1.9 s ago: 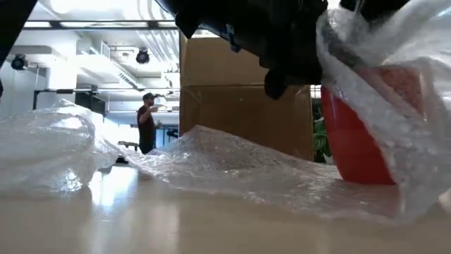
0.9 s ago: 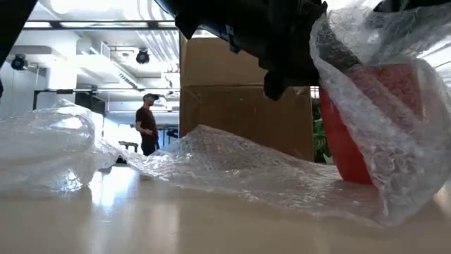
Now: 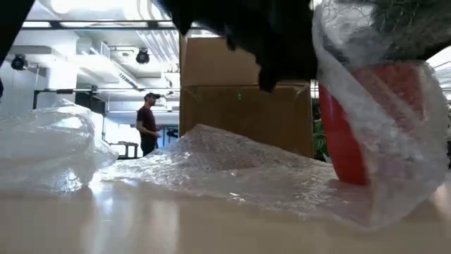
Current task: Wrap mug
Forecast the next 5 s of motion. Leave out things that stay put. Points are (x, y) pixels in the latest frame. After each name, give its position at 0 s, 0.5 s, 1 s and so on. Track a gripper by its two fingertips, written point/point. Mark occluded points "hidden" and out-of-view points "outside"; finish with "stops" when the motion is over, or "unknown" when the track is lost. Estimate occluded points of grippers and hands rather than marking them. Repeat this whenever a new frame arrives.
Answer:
red mug: (372, 123) (377, 123) (378, 123) (375, 123) (379, 125) (379, 126) stops
bubble wrap sheet: (328, 138) (328, 138) (328, 138) (328, 141) (328, 148) stops
left gripper: (363, 74)/(354, 79) (366, 78)/(357, 83) (366, 79)/(358, 84) (364, 78)/(356, 83) (368, 73)/(359, 78) (369, 74)/(361, 79) stops
right gripper: (377, 60)/(398, 60) (384, 31)/(398, 29) (370, 30)/(388, 34) (377, 52)/(398, 56) (374, 18)/(395, 25) (390, 11)/(409, 17) (393, 9)/(412, 13) (387, 12)/(409, 16) (389, 11)/(411, 13) (391, 9)/(413, 11) (385, 13)/(409, 17)

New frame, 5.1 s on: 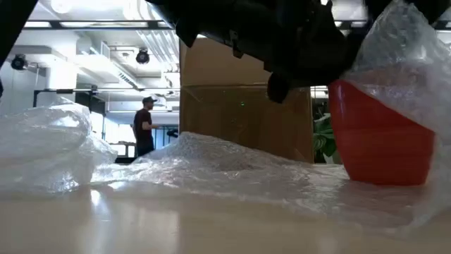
bubble wrap sheet: (328, 152) (329, 152) (324, 131) (324, 131) (324, 131) (324, 131) (321, 114) (329, 114) (335, 116) (341, 115) (347, 110)
left gripper: (372, 74)/(364, 79) (372, 74)/(364, 79) (376, 71)/(367, 77) (200, 79)/(195, 80) (174, 140)/(151, 146) (191, 156)/(159, 158) (247, 58)/(236, 62) (331, 59)/(325, 63) (353, 66)/(346, 70) (358, 63)/(351, 68) (363, 55)/(356, 59)
right gripper: (384, 14)/(409, 18) (384, 35)/(405, 28) (381, 74)/(398, 74) (377, 76)/(395, 76) (377, 76)/(395, 76) (376, 76)/(394, 76) (374, 75)/(392, 75) (371, 73)/(388, 73) (352, 57)/(379, 49) (348, 52)/(378, 41) (372, 66)/(392, 64)

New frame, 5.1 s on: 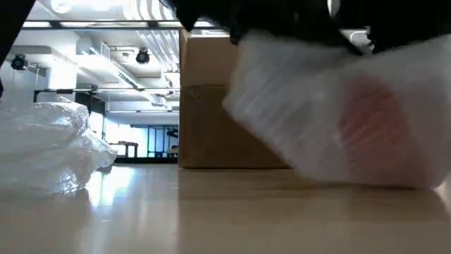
bubble wrap sheet: (349, 109) (351, 109) (351, 109) (361, 106) (371, 102) (373, 102) (373, 101) (375, 101) (375, 102) (377, 103) (382, 102)
left gripper: (364, 54)/(357, 57) (295, 7)/(280, 35) (227, 120)/(221, 126) (340, 61)/(335, 66) (372, 50)/(364, 58) (370, 48)/(362, 55) (349, 44)/(343, 50) (353, 54)/(347, 62) (356, 56)/(350, 65) (345, 60)/(338, 69) (321, 50)/(316, 57)
right gripper: (377, 69)/(395, 69) (377, 71)/(395, 71) (378, 71)/(396, 71) (381, 69)/(398, 69) (377, 20)/(408, 22) (387, 42)/(409, 43) (396, 58)/(414, 58) (393, 51)/(413, 51) (371, 18)/(395, 22) (390, 47)/(408, 52) (398, 53)/(416, 55)

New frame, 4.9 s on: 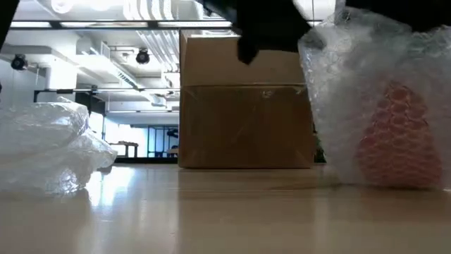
bubble wrap sheet: (382, 102) (382, 102) (389, 103) (393, 108) stops
left gripper: (326, 42)/(321, 49) (302, 81)/(297, 89) (366, 16)/(361, 29) (396, 42)/(385, 55) (383, 56)/(375, 64) (358, 34)/(353, 43) (349, 61)/(342, 69) (377, 44)/(368, 54) (377, 46)/(368, 56) (373, 62)/(365, 71) (372, 62)/(364, 71)
right gripper: (398, 53)/(416, 55) (398, 53)/(416, 55) (402, 51)/(419, 52) (401, 51)/(419, 51) (398, 53)/(416, 53) (391, 60)/(412, 60) (391, 60)/(412, 60) (391, 60)/(412, 60) (389, 60)/(410, 60) (354, 16)/(377, 34) (364, 29)/(386, 40)

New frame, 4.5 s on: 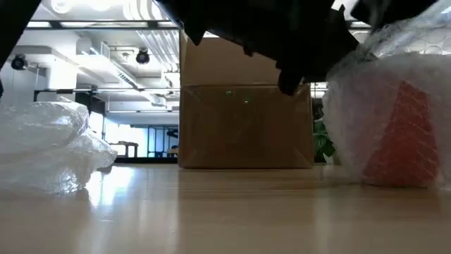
bubble wrap sheet: (395, 107) (395, 107) (395, 107) (395, 107) (394, 106) (392, 105) (392, 105) (392, 109) (392, 109) (393, 109) (391, 116)
left gripper: (373, 62)/(365, 71) (372, 62)/(364, 71) (371, 62)/(363, 71) (370, 61)/(362, 71) (357, 56)/(350, 65) (345, 51)/(339, 59) (341, 64)/(336, 72) (360, 78)/(355, 87) (375, 69)/(370, 79) (366, 78)/(362, 89) (370, 46)/(364, 57)
right gripper: (354, 16)/(377, 34) (364, 29)/(386, 40) (374, 42)/(394, 47) (384, 55)/(403, 53) (384, 57)/(404, 56) (384, 59)/(405, 58) (384, 60)/(405, 60) (383, 60)/(403, 60) (373, 53)/(396, 55) (346, 39)/(374, 53) (353, 61)/(377, 69)

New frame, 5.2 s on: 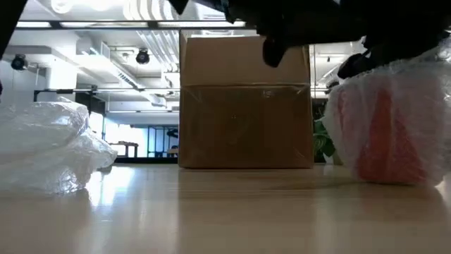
red mug: (389, 127) (387, 126) (387, 126) (388, 127) (388, 127) (388, 127) (390, 127) (383, 119) (333, 81) (282, 43) (252, 20)
bubble wrap sheet: (390, 120) (388, 119) (388, 119) (389, 121) (389, 121) (389, 120) (391, 120) (386, 114) (335, 77) (283, 40) (252, 18)
left gripper: (373, 23)/(366, 34) (368, 60)/(361, 69) (366, 75)/(359, 83) (367, 75)/(361, 83) (367, 75)/(361, 83) (367, 75)/(361, 83) (364, 72)/(358, 80) (334, 60)/(329, 68) (273, 51)/(268, 58) (211, 41)/(207, 49) (174, 36)/(170, 43)
right gripper: (366, 79)/(386, 79) (354, 63)/(373, 74) (335, 27)/(369, 53) (370, 79)/(388, 79) (363, 73)/(381, 76) (349, 44)/(366, 68) (351, 58)/(368, 75) (352, 59)/(366, 71) (316, 39)/(328, 47) (279, 18)/(290, 23) (257, 6)/(268, 8)

